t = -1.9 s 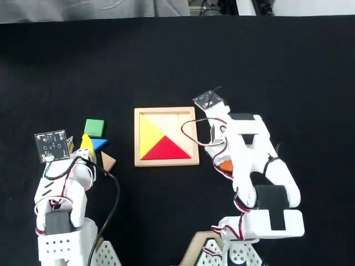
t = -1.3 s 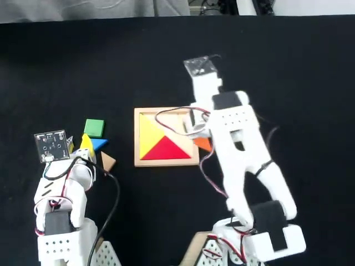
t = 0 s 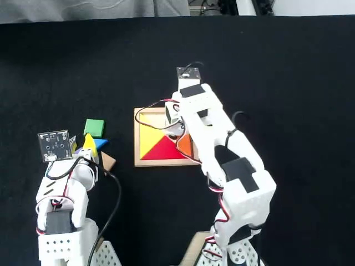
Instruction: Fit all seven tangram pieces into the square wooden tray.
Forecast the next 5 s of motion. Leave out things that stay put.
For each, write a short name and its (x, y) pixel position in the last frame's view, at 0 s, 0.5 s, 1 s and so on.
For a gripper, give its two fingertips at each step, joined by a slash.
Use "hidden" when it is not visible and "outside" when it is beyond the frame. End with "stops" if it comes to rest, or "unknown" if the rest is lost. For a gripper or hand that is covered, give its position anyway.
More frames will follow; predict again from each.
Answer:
left gripper: (75, 136)/(88, 133) (76, 136)/(89, 133) (76, 136)/(89, 133) (77, 136)/(89, 133) (77, 136)/(89, 133) (73, 151)/(87, 147) (73, 153)/(86, 151) (101, 154)/(116, 155) (106, 156)/(124, 158) (100, 156)/(118, 156) (99, 157)/(116, 157)
right gripper: (192, 137)/(177, 138) (193, 136)/(177, 138) (189, 125)/(174, 127) (186, 120)/(172, 124) (186, 116)/(172, 119) (215, 131)/(201, 133) (218, 136)/(204, 138) (218, 138)/(204, 139) (222, 137)/(209, 139) stops

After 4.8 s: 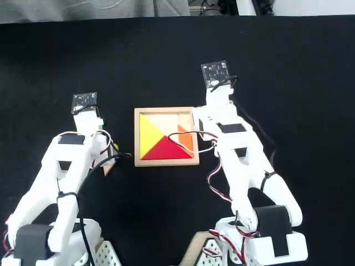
small tan triangle: (108, 162) (108, 162) (107, 163) (104, 165) (103, 165) (98, 167) (98, 168) (97, 169) stops
left gripper: (96, 156)/(113, 155) (103, 160)/(121, 160) (102, 161)/(120, 161) (96, 161)/(112, 160) (93, 162)/(108, 160) (85, 162)/(101, 159) (86, 164)/(102, 160) (88, 165)/(102, 162) (88, 168)/(104, 165) (86, 176)/(108, 172) (83, 185)/(113, 178)

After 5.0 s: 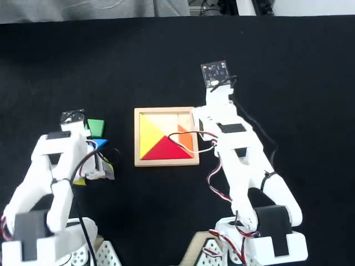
small tan triangle: (97, 171) (96, 172) (96, 172) (96, 172) (96, 172) (97, 171) (100, 171) (106, 171) (108, 171) hidden hidden
left gripper: (83, 185)/(113, 178) (82, 173)/(109, 166) (82, 170)/(109, 162) (83, 171)/(111, 164) (85, 172)/(112, 165) (86, 172)/(110, 166) (92, 170)/(113, 167) (99, 165)/(119, 165) (97, 167)/(119, 168) (100, 175)/(125, 181) (101, 174)/(123, 180)

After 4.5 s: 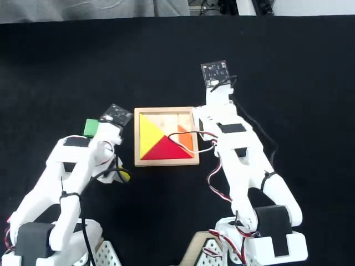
small tan triangle: hidden hidden hidden (110, 173) hidden hidden (174, 137) (176, 137) (177, 137) (179, 136) (175, 136)
left gripper: (100, 175)/(125, 181) (101, 174)/(123, 180) (102, 173)/(121, 178) (103, 173)/(118, 177) (109, 161)/(123, 165) (151, 146)/(166, 149) (167, 137)/(181, 136) (168, 137)/(182, 135) stops
right gripper: (224, 137)/(210, 139) (224, 137)/(210, 139) (224, 137)/(210, 139) (224, 137)/(210, 139) (228, 136)/(214, 138) (246, 136)/(232, 137) stops

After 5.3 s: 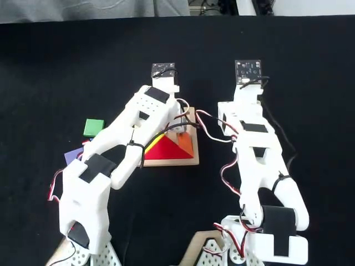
green square: (94, 128) (94, 128) (94, 128) (94, 128) (94, 128) (94, 128) (94, 128) (94, 128) (92, 128) (91, 128) (135, 122)
left gripper: (169, 131)/(183, 131) (164, 128)/(177, 127) (171, 132)/(185, 132) (158, 117)/(172, 117) (162, 125)/(175, 126) (114, 93)/(132, 97) (71, 125)/(95, 128) (76, 127)/(103, 129) (79, 128)/(104, 129) (80, 126)/(102, 128) (127, 117)/(145, 125)

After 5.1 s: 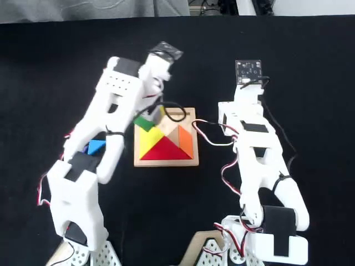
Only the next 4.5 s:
green square: (146, 120) (161, 124) (167, 125) stops
left gripper: (139, 115)/(156, 125) (154, 119)/(170, 130) (160, 120)/(175, 131) (159, 120)/(174, 130) (156, 116)/(169, 125) (138, 108)/(151, 116) (84, 125)/(102, 135) (86, 132)/(103, 142) (87, 139)/(103, 148) (89, 146)/(104, 155)

